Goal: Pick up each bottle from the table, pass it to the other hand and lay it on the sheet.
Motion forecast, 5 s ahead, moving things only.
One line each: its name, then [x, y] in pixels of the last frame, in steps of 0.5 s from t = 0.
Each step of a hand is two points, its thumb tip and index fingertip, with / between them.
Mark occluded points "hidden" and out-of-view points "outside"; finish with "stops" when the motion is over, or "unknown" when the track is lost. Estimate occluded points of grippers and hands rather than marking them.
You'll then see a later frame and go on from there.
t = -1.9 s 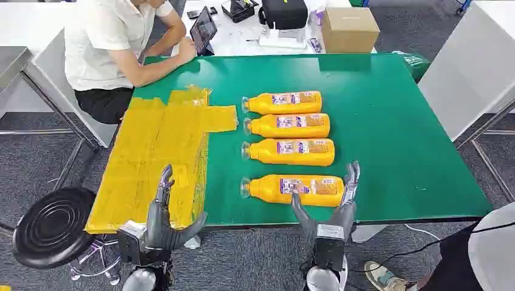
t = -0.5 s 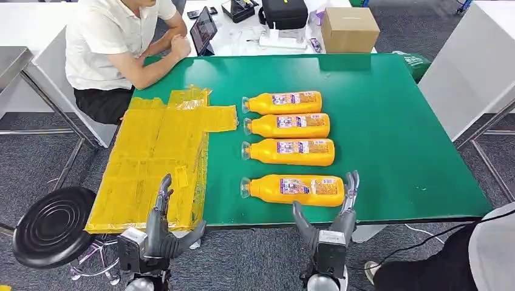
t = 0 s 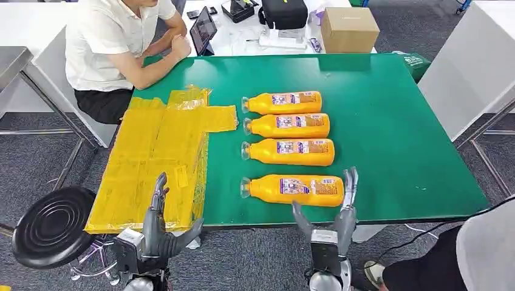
orange detergent bottle: [294, 190] [294, 190] [294, 190] [294, 190] [294, 190] [294, 190] [294, 190] [293, 189] [291, 188] [287, 185] [284, 183]
left robot hand: [201, 219]/[164, 174] [206, 211]/[168, 164] [210, 203]/[172, 155] [216, 199]/[178, 152] [220, 195]/[183, 150] [218, 193]/[180, 148] [217, 191]/[179, 148] [219, 192]/[181, 152] [221, 194]/[185, 153] [222, 193]/[187, 152] [217, 190]/[181, 152]
right robot hand: [295, 202]/[347, 170] [298, 195]/[342, 159] [300, 190]/[336, 151] [297, 196]/[323, 156] [288, 208]/[302, 165] [291, 207]/[310, 165] [294, 206]/[316, 165] [298, 205]/[319, 166] [298, 204]/[316, 166] [302, 203]/[311, 170] [303, 205]/[309, 173]

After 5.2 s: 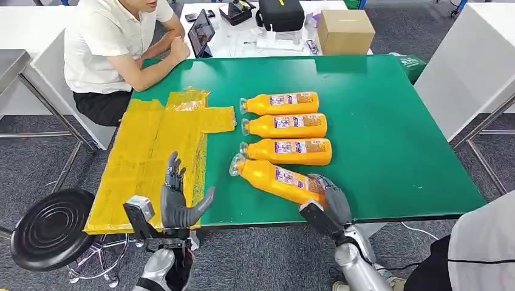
orange detergent bottle: [283, 182] [286, 185] [262, 178] [237, 187] [221, 194] [208, 198] [195, 196] [183, 193] [180, 188] [179, 180] [186, 178]
left robot hand: [213, 188]/[175, 153] [214, 204]/[181, 170] [222, 209]/[197, 172] [223, 207]/[198, 173] [224, 207]/[202, 170] [225, 207]/[208, 166] [211, 202]/[196, 164] [199, 199]/[184, 168] [200, 194]/[181, 165] [192, 188]/[178, 161] [195, 186]/[184, 158]
right robot hand: [303, 206]/[310, 174] [304, 212]/[315, 180] [283, 207]/[295, 171] [262, 215]/[271, 177] [250, 220]/[257, 180] [240, 224]/[245, 183] [231, 227]/[239, 180] [232, 233]/[244, 179] [265, 225]/[280, 175] [327, 202]/[350, 156] [336, 198]/[358, 153]
human hand with red bracelet: outside outside outside outside outside outside outside outside [485, 78]/[475, 74] [435, 65]/[420, 67] [431, 66]/[415, 69]

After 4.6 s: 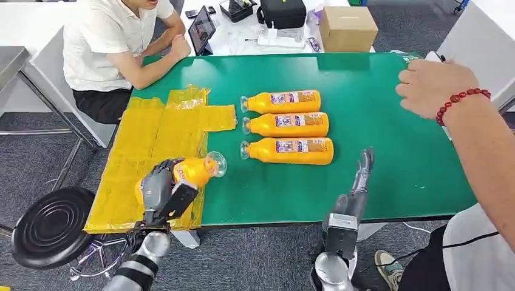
orange detergent bottle: [179, 178] [188, 178] [197, 178] [201, 178] [201, 178] [201, 178] [195, 178] [183, 165] [171, 117] [172, 105] [173, 96]
orange detergent bottle: [290, 151] [290, 151] [290, 151] [290, 151] [290, 151] [300, 159] [303, 172] [297, 183] [295, 183] [295, 176] [293, 172]
left robot hand: [190, 187]/[177, 161] [197, 185]/[186, 157] [203, 184]/[194, 153] [209, 187]/[201, 152] [211, 190]/[185, 149] [213, 188]/[171, 144] [219, 186]/[176, 140] [227, 186]/[185, 138] [230, 185]/[190, 138] [232, 186]/[193, 139] [233, 186]/[195, 140]
right robot hand: [340, 198]/[364, 152] [335, 198]/[356, 154] [330, 198]/[349, 155] [328, 198]/[346, 156] [324, 203]/[344, 160] [300, 208]/[326, 164] [294, 205]/[316, 161] [304, 201]/[318, 158] [300, 202]/[319, 162] [304, 195]/[318, 161] [306, 191]/[315, 161]
human hand (seated person) on the left: [178, 36]/[185, 39] [179, 39]/[186, 41] [180, 41]/[187, 43] [181, 41]/[188, 43] [207, 65]/[215, 69] [250, 127]/[259, 134] [258, 161]/[269, 173] [239, 157]/[248, 171] [202, 111]/[208, 125] [201, 80]/[208, 88] [201, 55]/[208, 58]
human hand with red bracelet: [425, 63]/[409, 65] [433, 66]/[416, 70] [440, 70]/[424, 75] [478, 49]/[463, 51] outside outside outside outside outside outside outside

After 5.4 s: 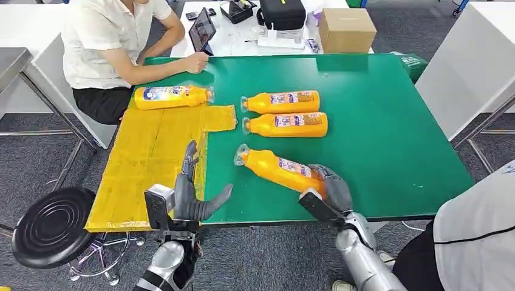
orange detergent bottle: [286, 173] [286, 167] [268, 169] [243, 177] [227, 183] [212, 183] [194, 176] [176, 168] [168, 164] [176, 166] [180, 167]
left robot hand: [231, 185]/[193, 141] [217, 189]/[179, 156] [223, 195]/[197, 159] [230, 196]/[204, 162] [229, 194]/[207, 156] [222, 188]/[202, 151] [206, 178]/[184, 149] [190, 168]/[167, 147] [184, 163]/[165, 145] [192, 166]/[185, 143] [201, 167]/[193, 145]
right robot hand: [306, 195]/[309, 166] [300, 195]/[313, 164] [284, 199]/[295, 164] [263, 208]/[271, 170] [248, 216]/[255, 178] [241, 224]/[248, 183] [241, 231]/[252, 181] [241, 238]/[257, 179] [252, 235]/[269, 170] [279, 214]/[295, 150] [274, 212]/[288, 151]
human hand with red bracelet: outside outside outside outside outside outside outside outside [463, 19]/[448, 24] [426, 43]/[409, 48] [414, 68]/[398, 73]

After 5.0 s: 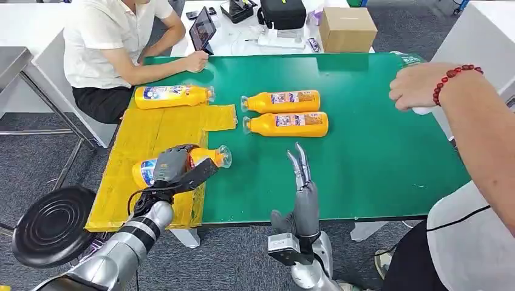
orange detergent bottle: [180, 167] [184, 174] [188, 176] [192, 176] [192, 176] [192, 176] [188, 171] [175, 145] [169, 115] stops
orange detergent bottle: [288, 125] [288, 125] [288, 125] [288, 125] [291, 127] [295, 139] [299, 181] [299, 181] [299, 180] [298, 177] [297, 176]
left robot hand: [201, 167]/[193, 145] [211, 175]/[200, 148] [220, 183]/[212, 152] [226, 190]/[219, 152] [219, 192]/[199, 151] [207, 194]/[172, 155] [208, 198]/[170, 161] [229, 211]/[198, 173] [237, 214]/[209, 180] [245, 219]/[219, 184] [245, 219]/[219, 182]
right robot hand: [274, 212]/[288, 151] [277, 208]/[289, 149] [276, 208]/[288, 151] [274, 212]/[285, 155] [284, 209]/[310, 156] [301, 201]/[340, 157] [306, 207]/[325, 166] [308, 206]/[327, 165] [302, 201]/[318, 161] [300, 192]/[313, 154] [300, 189]/[311, 156]
human hand (seated person) on the left: [200, 52]/[208, 55] [201, 53]/[208, 55] [202, 53]/[209, 55] [198, 46]/[205, 49] [221, 73]/[228, 81] [258, 127]/[263, 140] [250, 161]/[255, 174] [212, 141]/[216, 154] [191, 87]/[197, 99] [144, 33]/[150, 36] [150, 38]/[157, 41]
human hand (seated person) on the right: [142, 55]/[138, 63] [143, 55]/[138, 64] [144, 55]/[139, 64] [144, 55]/[139, 64] outside outside outside outside [144, 56]/[139, 65] [138, 63]/[132, 74] [133, 65]/[129, 74]
human hand with red bracelet: [414, 68]/[398, 73] [419, 75]/[404, 81] [465, 49]/[451, 53] [506, 28]/[493, 31] outside outside outside outside outside outside outside

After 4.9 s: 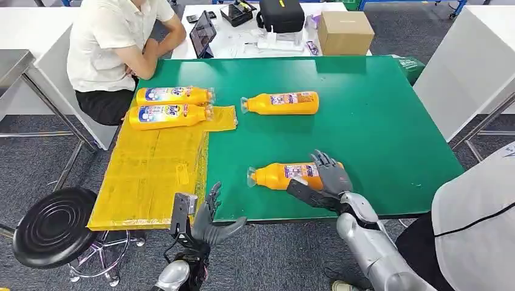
orange detergent bottle: [297, 176] [297, 175] [298, 177] [293, 175] [278, 166] [240, 173] [229, 179] [225, 184] [223, 188] [227, 191] [221, 186]
left robot hand: [245, 219]/[219, 182] [246, 218]/[220, 182] [246, 218]/[220, 182] [239, 209]/[210, 176] [239, 203]/[213, 172] [238, 195]/[211, 163] [233, 187]/[207, 156] [227, 179]/[202, 149] [226, 176]/[204, 151] [233, 178]/[218, 163] [227, 171]/[212, 156]
right robot hand: [299, 190]/[311, 154] [304, 188]/[309, 160] [306, 189]/[310, 162] [306, 191]/[307, 162] [294, 188]/[298, 158] [260, 196]/[258, 161] [247, 201]/[243, 166] [239, 205]/[236, 171] [238, 203]/[236, 175] [246, 193]/[245, 179] [245, 206]/[245, 181]
human hand (seated person) on the left: [150, 40]/[157, 43] [150, 29]/[157, 32] [154, 52]/[161, 55] [153, 57]/[160, 60] [153, 55]/[159, 57] stops
human hand (seated person) on the right: [132, 65]/[128, 75] [139, 63]/[134, 73] [181, 26]/[186, 27] [177, 9]/[185, 5] [181, 14]/[190, 3] [195, 42]/[193, 52] [199, 50]/[193, 65] [200, 52]/[192, 66] stops

